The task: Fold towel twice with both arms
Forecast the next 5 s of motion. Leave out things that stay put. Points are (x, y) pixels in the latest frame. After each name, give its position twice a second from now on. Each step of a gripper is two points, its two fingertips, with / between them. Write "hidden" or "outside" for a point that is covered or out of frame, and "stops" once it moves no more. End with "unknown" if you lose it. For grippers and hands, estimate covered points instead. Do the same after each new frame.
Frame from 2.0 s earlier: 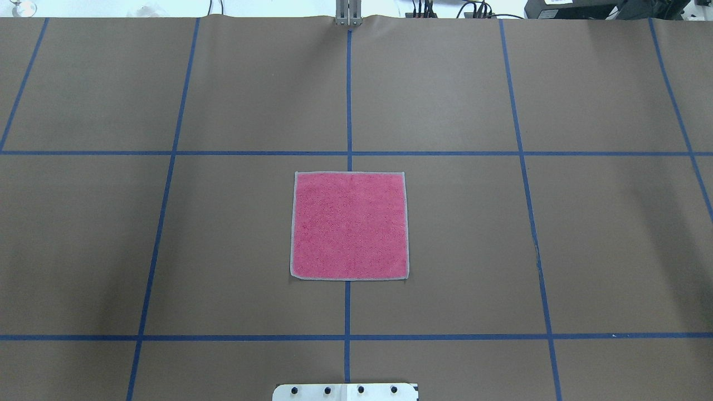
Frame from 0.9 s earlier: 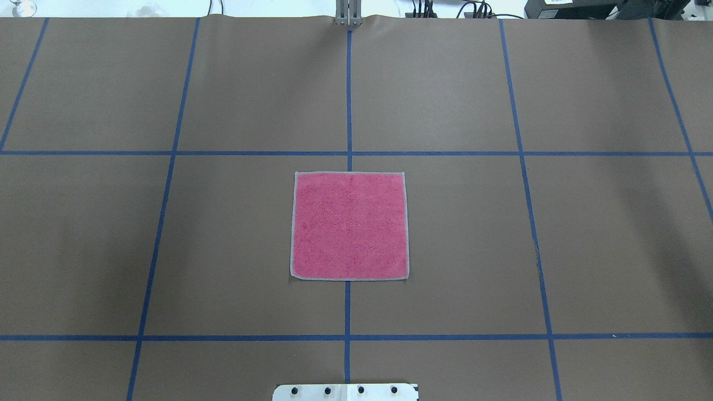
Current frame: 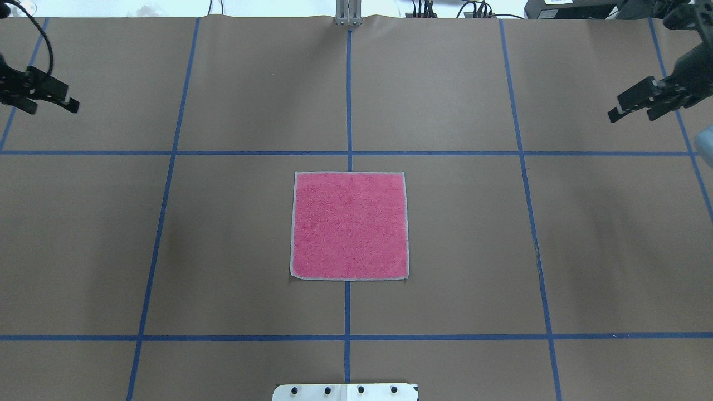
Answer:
robot's left gripper: (40, 113)/(79, 111) (157, 146)/(195, 131) (246, 216)/(283, 193) (276, 265)/(312, 244) (278, 270)/(312, 252) (283, 274)/(313, 258) (291, 277)/(317, 264) (295, 277)/(315, 267) (305, 272)/(307, 271) stops
robot's right gripper: (609, 119)/(646, 117) (527, 129)/(565, 135) (474, 159)/(512, 168) (436, 195)/(473, 205) (423, 208)/(461, 217) (422, 208)/(459, 217) (420, 206)/(457, 215) (418, 205)/(456, 214) (418, 205)/(455, 214) (415, 207)/(453, 217) (394, 225)/(432, 239)

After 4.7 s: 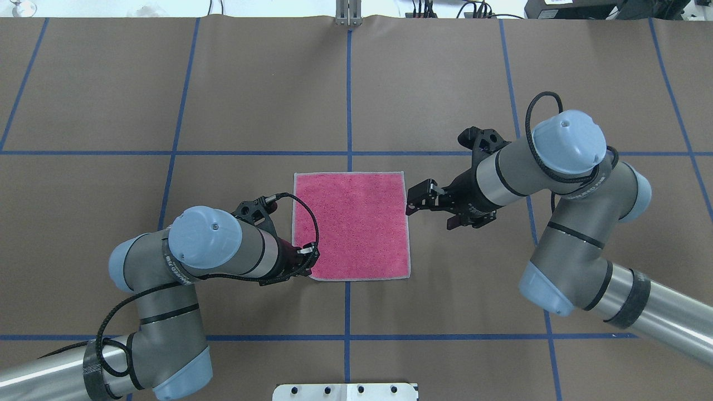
robot's left gripper: (309, 271)/(309, 271) (309, 270)/(310, 270) (309, 270)/(310, 270) (309, 270)/(310, 269) (309, 270)/(310, 269) (309, 270)/(309, 270) (309, 270)/(309, 270) (309, 270)/(309, 270) (309, 270)/(309, 270) (309, 270)/(309, 269) (309, 256)/(309, 255)
robot's right gripper: (409, 212)/(447, 224) (387, 235)/(425, 249) (382, 250)/(420, 263) (385, 254)/(420, 266) (383, 256)/(416, 267) (383, 259)/(416, 270) (386, 260)/(414, 270) (388, 262)/(411, 269) (390, 263)/(409, 269) (401, 267)/(401, 267) (397, 256)/(398, 257)

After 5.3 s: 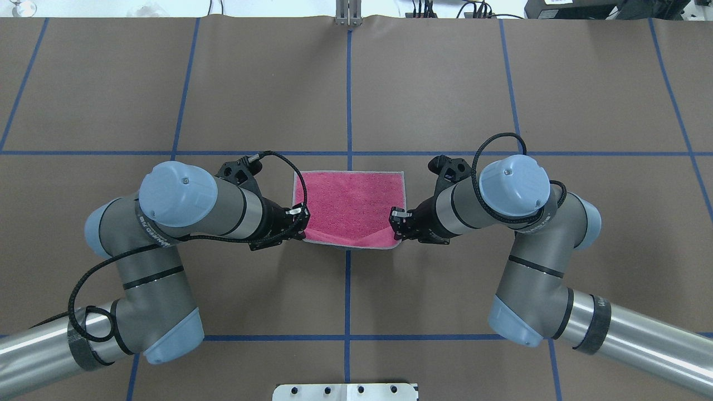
robot's left gripper: (303, 236)/(304, 236) (306, 209)/(307, 209) (299, 197)/(300, 196) (295, 196)/(296, 196) (299, 194)/(300, 194) (302, 193)/(302, 193) (302, 192)/(302, 192) (299, 191)/(300, 190) (299, 191)/(299, 190) (292, 192)/(309, 180) (283, 194)/(316, 172)
robot's right gripper: (398, 237)/(398, 237) (397, 207)/(398, 207) (396, 196)/(396, 196) (399, 191)/(399, 191) (393, 185)/(394, 185) (391, 183)/(391, 183) (393, 183)/(393, 183) (395, 184)/(396, 184) (396, 183)/(396, 184) (393, 173)/(404, 179) (391, 150)/(425, 168)

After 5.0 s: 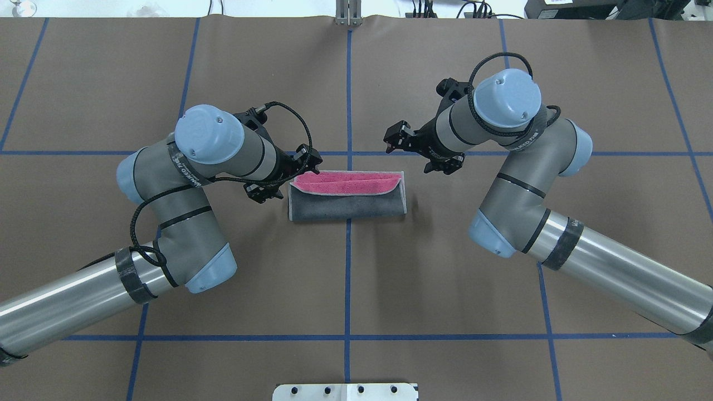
robot's left gripper: (283, 194)/(316, 172) (295, 195)/(327, 173) (302, 199)/(334, 177) (308, 197)/(340, 175) (319, 191)/(351, 169) (329, 184)/(361, 161) (340, 172)/(371, 149) (342, 150)/(373, 125) (320, 112)/(351, 84) (290, 103)/(326, 77) (289, 112)/(327, 88)
robot's right gripper: (391, 150)/(425, 168) (416, 131)/(452, 149) (435, 121)/(470, 138) (451, 116)/(486, 133) (468, 116)/(503, 131) (472, 113)/(507, 129) (475, 112)/(510, 128) (477, 109)/(512, 126) (474, 106)/(508, 123) (450, 121)/(486, 137) (415, 154)/(452, 165)

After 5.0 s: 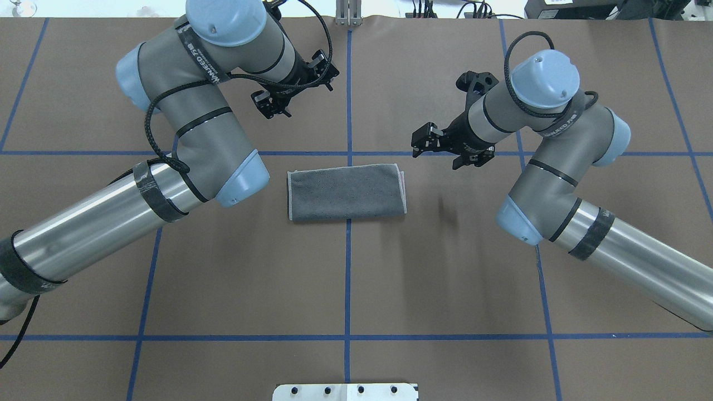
pink and grey towel: (346, 193) (346, 193) (346, 193) (346, 193) (346, 193) (346, 193) (345, 193) (335, 204) (321, 229) (309, 248) (302, 250)
robot's left gripper: (289, 112)/(327, 88) (290, 112)/(329, 90) (292, 114)/(331, 91) (292, 113)/(330, 91) (290, 111)/(329, 88) (290, 110)/(328, 88) (288, 108)/(326, 85) (282, 101)/(321, 79) (276, 101)/(314, 80) (271, 102)/(309, 81) (265, 96)/(304, 75)
robot's right gripper: (415, 154)/(452, 165) (389, 167)/(427, 177) (380, 183)/(418, 193) (378, 193)/(416, 203) (379, 199)/(414, 208) (387, 203)/(403, 207) (392, 204)/(393, 204) (366, 233)/(366, 233) (326, 275)/(326, 275) (285, 279)/(285, 279) (260, 276)/(282, 278)

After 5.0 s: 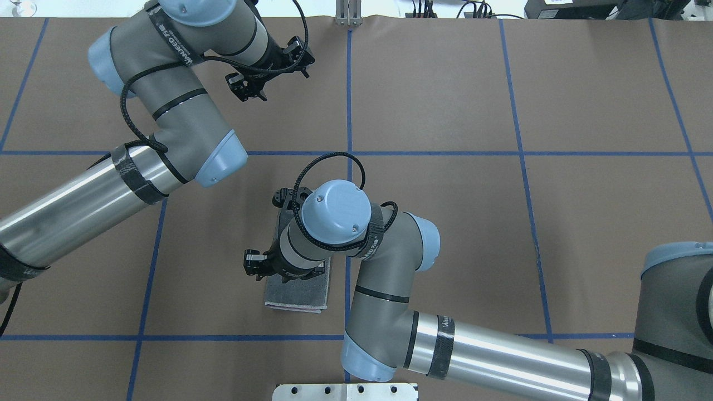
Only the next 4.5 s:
robot's left gripper: (265, 96)/(304, 75) (246, 87)/(285, 68) (226, 109)/(263, 90) (230, 171)/(264, 147) (235, 239)/(269, 213) (251, 282)/(286, 257) (255, 299)/(290, 275) (258, 305)/(290, 283) (262, 311)/(291, 292) (265, 315)/(290, 299)
robot's right gripper: (260, 276)/(282, 278) (255, 262)/(301, 269) (343, 188)/(385, 200) (421, 137)/(462, 144) (447, 120)/(488, 125) stops

